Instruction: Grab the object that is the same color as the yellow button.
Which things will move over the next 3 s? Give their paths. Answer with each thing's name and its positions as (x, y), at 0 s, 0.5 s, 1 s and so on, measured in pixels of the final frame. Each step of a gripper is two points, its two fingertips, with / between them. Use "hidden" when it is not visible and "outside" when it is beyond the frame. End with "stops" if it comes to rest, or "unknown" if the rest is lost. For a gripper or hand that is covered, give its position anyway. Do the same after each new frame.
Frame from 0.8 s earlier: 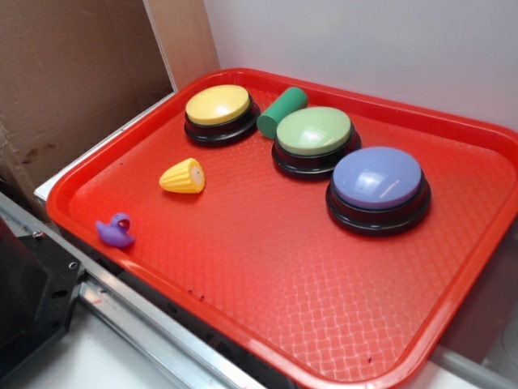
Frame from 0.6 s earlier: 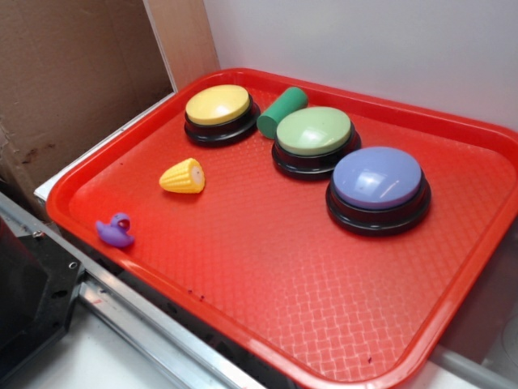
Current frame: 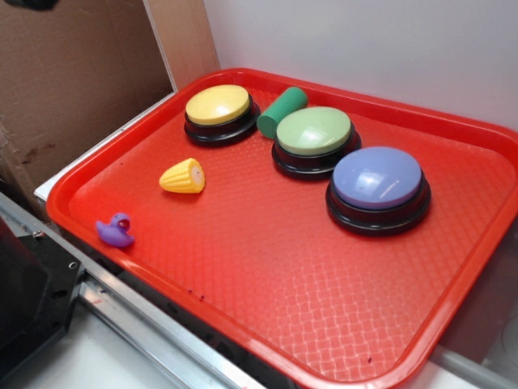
yellow toy corn: (184, 177) (184, 177) (184, 177) (183, 177) (181, 177) (176, 175) (170, 105)
robot's right gripper: outside (56, 40)/(96, 56) (133, 106)/(164, 130) (169, 158)/(197, 185) (180, 168)/(205, 192) (179, 171)/(202, 187) (162, 113)/(198, 119)

